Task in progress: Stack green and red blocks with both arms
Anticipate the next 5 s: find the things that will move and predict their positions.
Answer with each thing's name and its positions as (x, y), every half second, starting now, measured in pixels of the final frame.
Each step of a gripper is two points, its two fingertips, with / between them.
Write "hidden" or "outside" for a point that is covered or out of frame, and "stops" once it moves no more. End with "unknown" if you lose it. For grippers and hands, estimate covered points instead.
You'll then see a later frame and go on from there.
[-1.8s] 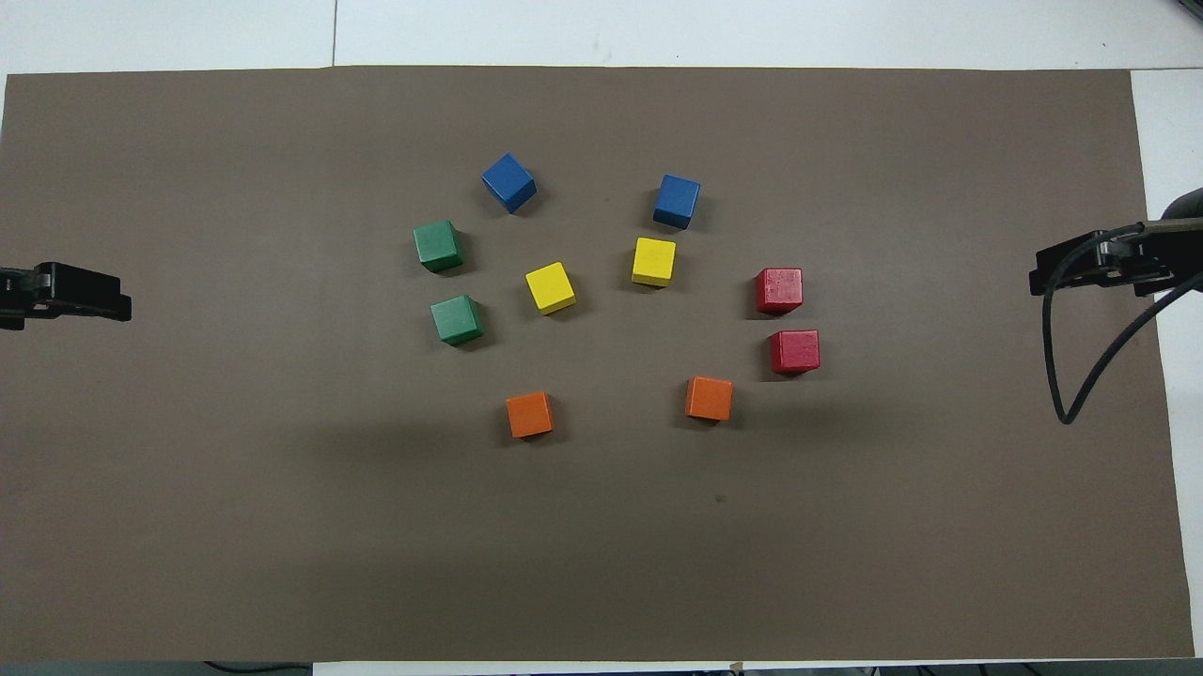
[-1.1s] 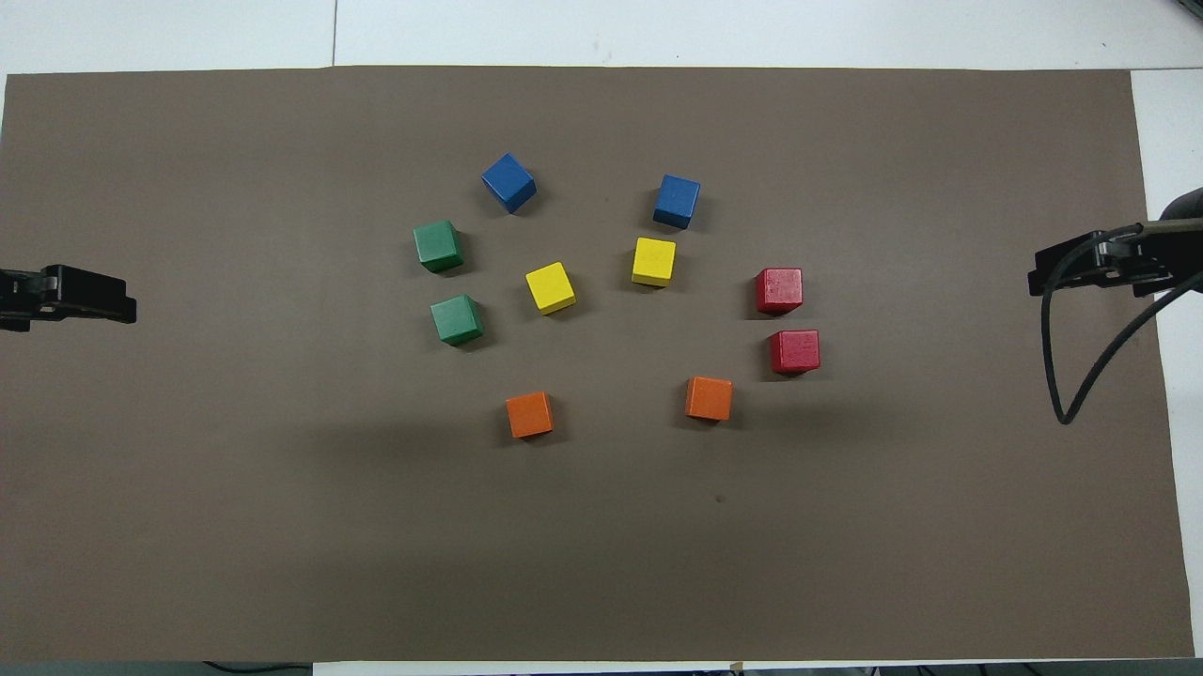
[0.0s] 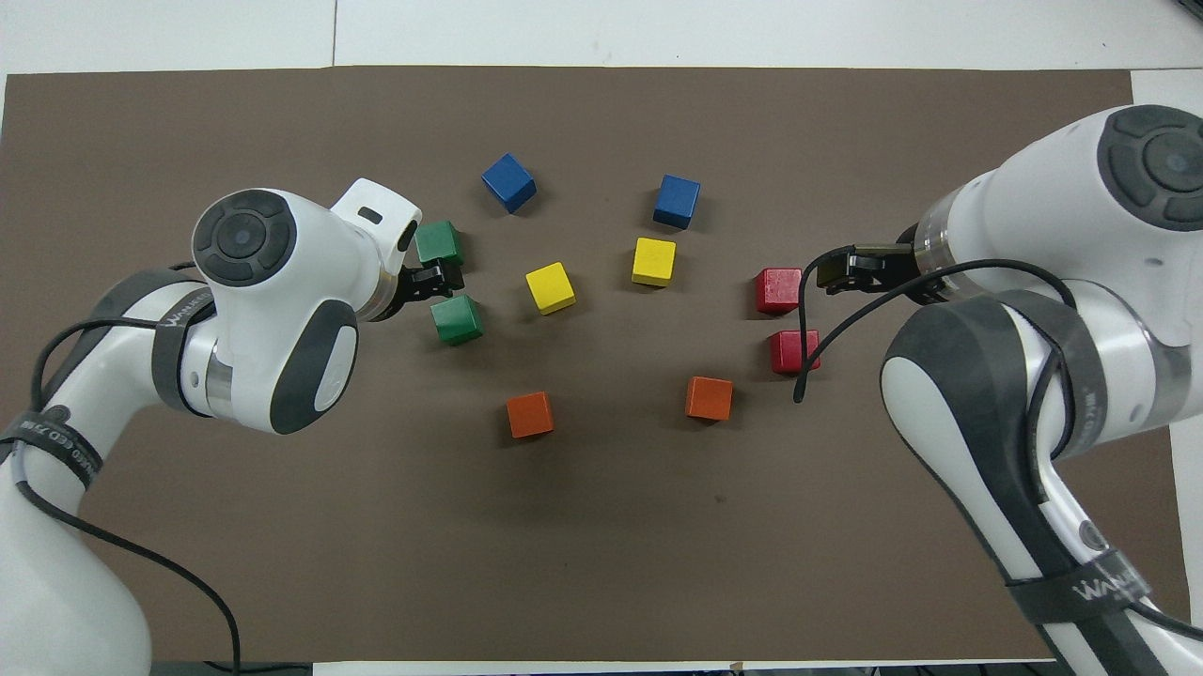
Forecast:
green block: (455, 319) (455, 319) (455, 319) (455, 319) (450, 317) (269, 311) (148, 334) (154, 344) stops
red block: (795, 351) (795, 351) (795, 351) (795, 351) (795, 351) (794, 351) (797, 348) (850, 325) (989, 300) (985, 308) (977, 314)
robot's left gripper: (442, 286)/(373, 306) (476, 288)/(414, 311) (480, 294)/(425, 318) (482, 304)/(439, 323) (466, 296)/(432, 312) (271, 283)/(231, 295) (162, 339)/(123, 344) (180, 339)/(143, 343) (183, 339)/(144, 339) (158, 289)/(86, 286) (337, 230)/(264, 247)
robot's right gripper: (920, 292)/(835, 284) (860, 298)/(784, 291) (825, 306)/(755, 297) (825, 329)/(757, 321) (831, 353)/(764, 345) (829, 353)/(763, 344) (820, 355)/(766, 348) (843, 332)/(804, 327) (1008, 298)/(966, 298) (1018, 307)/(978, 309) (1002, 312)/(963, 315)

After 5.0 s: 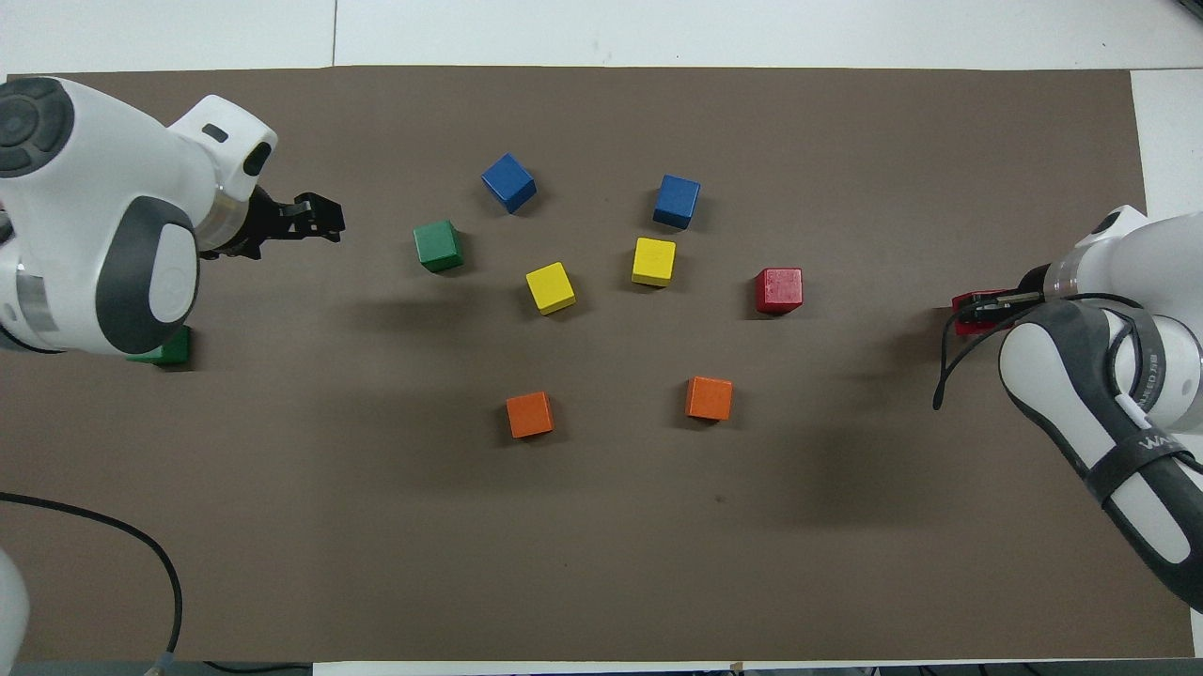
green block: (438, 246) (438, 246) (438, 246) (436, 248) (434, 249) (355, 237) (225, 254) (149, 297) (115, 326) (120, 333) (124, 336)
robot's left gripper: (336, 230)/(263, 247) (438, 212)/(373, 231) (450, 210)/(387, 230) (462, 235)/(404, 254) (452, 237)/(418, 250) (404, 212)/(369, 228) (230, 251)/(187, 258) (134, 311)/(90, 312) (148, 325)/(105, 326) stops
robot's right gripper: (1002, 312)/(963, 315) (995, 317)/(956, 320) (991, 318)/(952, 320) (988, 316)/(950, 319) (1001, 314)/(938, 318) (1001, 294)/(933, 297) (937, 252)/(862, 243) (848, 258)/(780, 247) (823, 261)/(761, 250) (808, 277)/(748, 269) (802, 293)/(755, 289)

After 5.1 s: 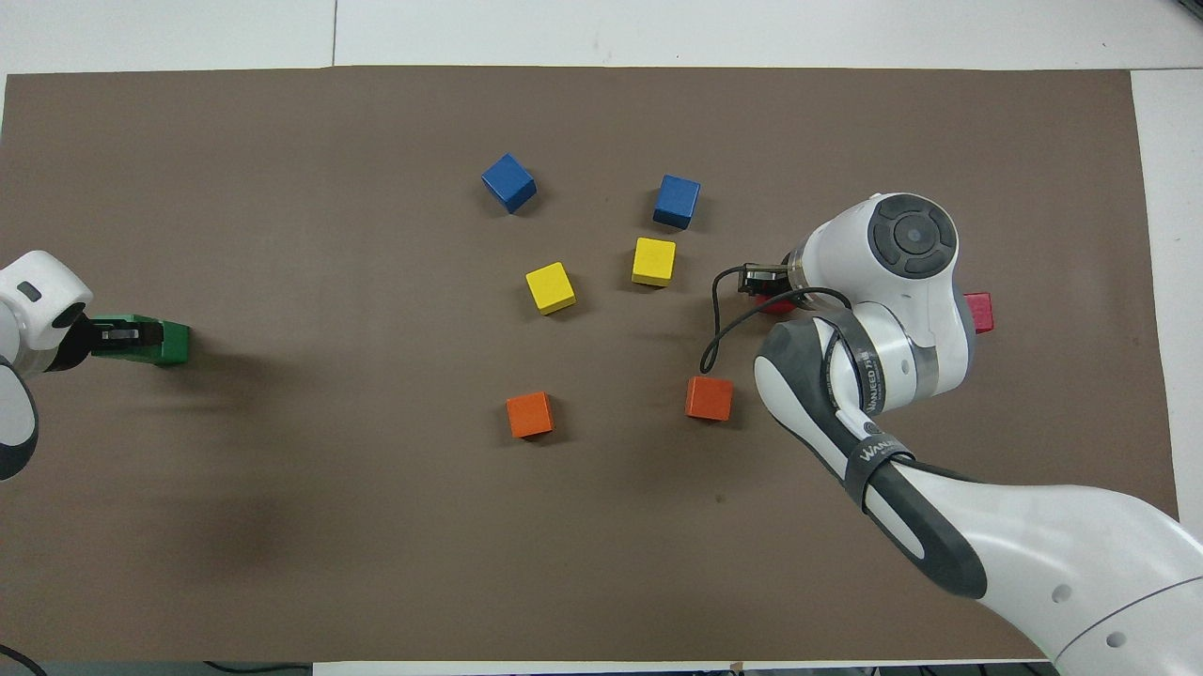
red block: (778, 289) (796, 287) (956, 262) (991, 287) (993, 299) (992, 299) (993, 301) (993, 308) stops
robot's left gripper: (153, 331)/(112, 332) (159, 332)/(118, 334) (158, 331)/(118, 332) (167, 332)/(97, 332) (133, 307)/(58, 305) (82, 282)/outside (98, 294)/(10, 302) (126, 311)/(36, 317) (116, 306)/(19, 318) (114, 298)/(16, 312) (103, 303)/(2, 310)
robot's right gripper: (804, 295)/(756, 292) (831, 285)/(793, 283) (972, 272)/(929, 274) (1013, 299)/(971, 302) (1008, 308)/(967, 311) (1010, 305)/(969, 307) (1013, 310)/(972, 311) (1011, 317)/(970, 317) stops

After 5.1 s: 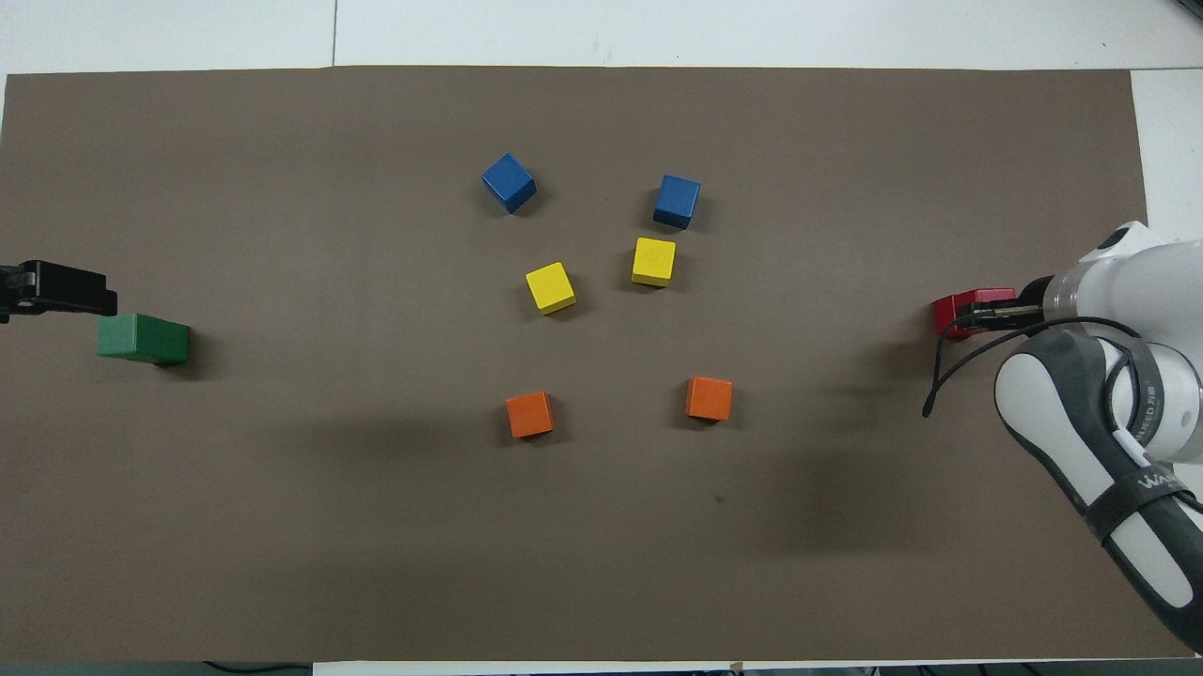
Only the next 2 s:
robot's right gripper: (1004, 318)/(961, 319) (1022, 317)/(952, 318) (1043, 277)/(968, 278) (1092, 284)/(997, 283) (1156, 302)/(1052, 302)

